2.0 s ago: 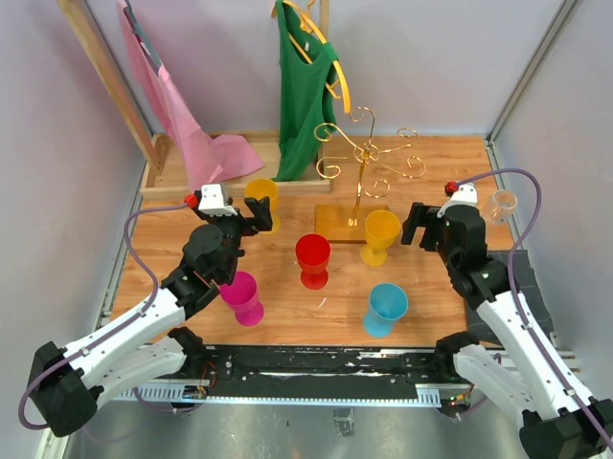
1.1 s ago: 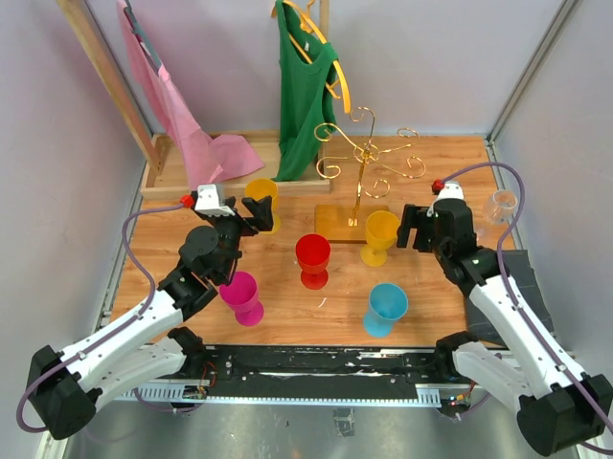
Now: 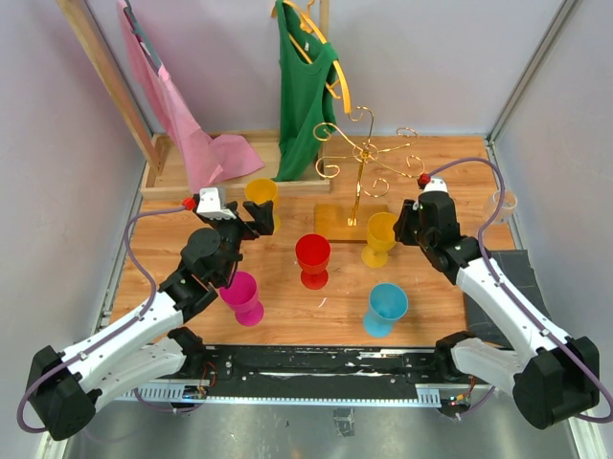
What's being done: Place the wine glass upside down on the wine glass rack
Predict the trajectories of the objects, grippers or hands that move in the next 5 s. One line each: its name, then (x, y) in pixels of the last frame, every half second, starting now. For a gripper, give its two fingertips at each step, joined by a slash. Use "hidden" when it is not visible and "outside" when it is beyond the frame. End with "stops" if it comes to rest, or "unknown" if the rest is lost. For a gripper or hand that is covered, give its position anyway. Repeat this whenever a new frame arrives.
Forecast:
yellow plastic wine glass: (381, 238) (384, 238) (413, 241) (459, 229) (470, 199) (480, 172) (423, 143) (385, 110) (383, 94) (378, 88) (363, 100)
robot's left gripper: (236, 202)/(270, 200) (237, 202)/(270, 200) (239, 202)/(272, 200) (245, 202)/(277, 203) (251, 199)/(282, 201) (253, 188)/(284, 193) (262, 166)/(294, 170) (263, 126)/(294, 125) (262, 122)/(288, 119) (288, 111)/(298, 116) (300, 114)/(284, 123)
robot's right gripper: (396, 226)/(403, 226) (401, 227)/(402, 228) (424, 235)/(426, 235) (485, 227)/(486, 228) (498, 199)/(500, 200) (514, 171)/(515, 171) (446, 141)/(448, 141) (416, 82)/(417, 81) (413, 61)/(413, 61) (401, 74)/(401, 73) (374, 88)/(373, 88)

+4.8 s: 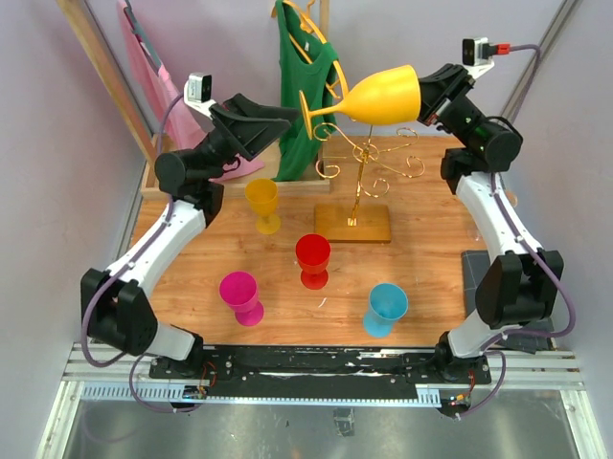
yellow plastic wine glass: (370, 99) (349, 101) (341, 96) (334, 96) (331, 95) (321, 97) (290, 82) (254, 71) (261, 111) (288, 146) (312, 150)
robot's left gripper: (299, 111)/(289, 120) (294, 120)/(273, 126) (286, 121)/(279, 121) (284, 117)/(274, 117) (277, 114)/(272, 114) (270, 107)/(268, 108) (238, 99)/(238, 99) (224, 85)/(224, 85) (247, 106)/(247, 106) (286, 133)/(286, 133) (314, 136)/(314, 136)
robot's right gripper: (387, 83)/(386, 83) (364, 86)/(363, 85) (351, 81)/(350, 81) (344, 82)/(343, 82) (343, 80)/(342, 79) (344, 81)/(334, 80) (388, 71)/(381, 67) (403, 84)/(408, 77) (408, 97)/(421, 90) stops

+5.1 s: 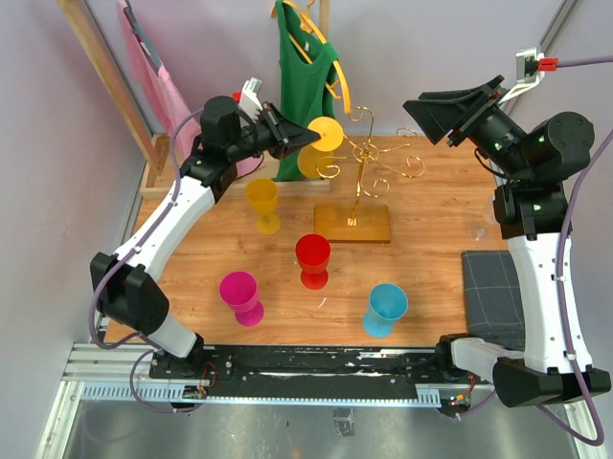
yellow plastic wine glass: (319, 150) (329, 148) (328, 138) (322, 141) (313, 148) (318, 156) (323, 161) stops
robot's left gripper: (319, 136)/(319, 136) (332, 131)/(332, 131) (330, 121)/(330, 121) (319, 126)/(319, 126) (313, 131)/(313, 131) (313, 143)/(315, 139) (311, 147)/(316, 139) (295, 137)/(303, 133) (292, 152)/(300, 149) stops
robot's right gripper: (408, 100)/(421, 94) (409, 102)/(423, 95) (408, 104)/(422, 97) (408, 104)/(422, 98) (407, 105)/(421, 99) (407, 105)/(422, 100) (412, 118)/(431, 117) (446, 131)/(473, 136) (474, 170)/(498, 178) (485, 182)/(508, 190) (482, 194)/(503, 202)

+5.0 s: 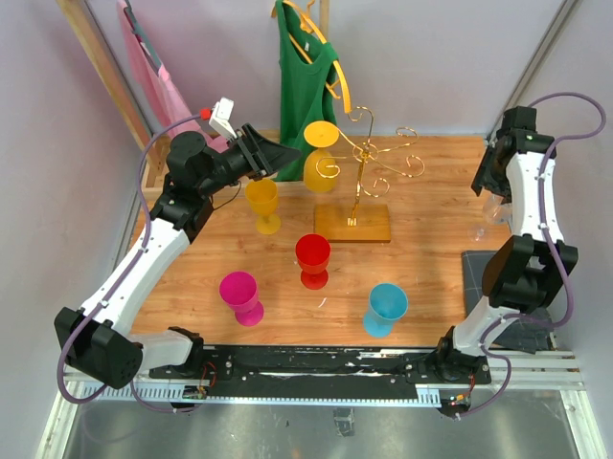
clear wine glass: (495, 212) (494, 212) (493, 215) (496, 202) (490, 128) (471, 59) (429, 31) (372, 63) (353, 79) (350, 82) (345, 86)
robot's left gripper: (292, 154)/(300, 151) (292, 154)/(300, 151) (292, 155)/(300, 152) (293, 153)/(301, 150) (297, 143)/(304, 139) (307, 128)/(310, 124) (316, 102)/(311, 98) (313, 87)/(298, 83) (298, 82)/(276, 80) (290, 80)/(266, 79) (286, 83)/(266, 82)
robot's right gripper: (482, 195)/(503, 202) (480, 202)/(497, 208) (486, 206)/(489, 207) (487, 191)/(490, 193) (485, 123)/(488, 125) (483, 55)/(485, 56) (461, 37)/(459, 37) (413, 70)/(411, 69) (384, 88)/(382, 87) (387, 91)/(384, 89) (378, 93)/(376, 91)

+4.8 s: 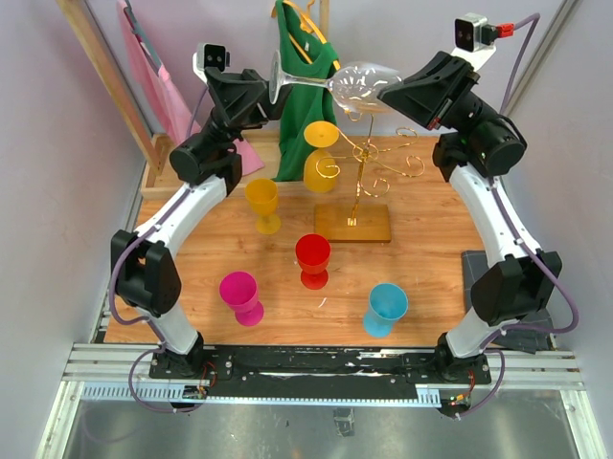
clear wine glass: (347, 85) (342, 87) (339, 88) (337, 87) (335, 83) (300, 76) (280, 98) (264, 126) (273, 162) (300, 188) (326, 191)
robot's left gripper: (289, 82)/(266, 81) (279, 85)/(272, 84) (277, 85)/(272, 84) (275, 87)/(275, 87) (270, 84)/(270, 84) (241, 75)/(241, 75) (245, 87)/(245, 87) (245, 115)/(245, 115) (262, 149)/(262, 149) (291, 171)/(291, 171) (323, 174)/(323, 174)
robot's right gripper: (381, 93)/(379, 91) (374, 94)/(372, 93) (375, 96)/(366, 91) (378, 97)/(360, 87) (380, 94)/(361, 84) (436, 83)/(425, 77) (446, 82)/(438, 74) (446, 79)/(440, 73) (446, 79)/(440, 73) (442, 88)/(439, 82) (440, 90)/(438, 85)

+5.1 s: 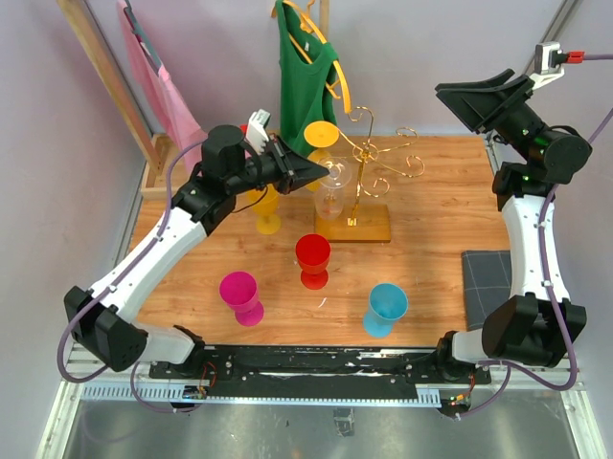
clear wine glass: (331, 190) (341, 184) (337, 175) (327, 174) (323, 182) (326, 189) (326, 194) stops
robot's left gripper: (328, 171)/(328, 171) (339, 162)/(339, 162) (335, 150)/(335, 150) (321, 150)/(321, 149) (319, 164)/(319, 164) (322, 170)/(322, 170) (322, 174)/(324, 172) (321, 178)/(324, 173) (307, 189)/(312, 184) (256, 182)/(263, 177) (237, 174)/(246, 171)

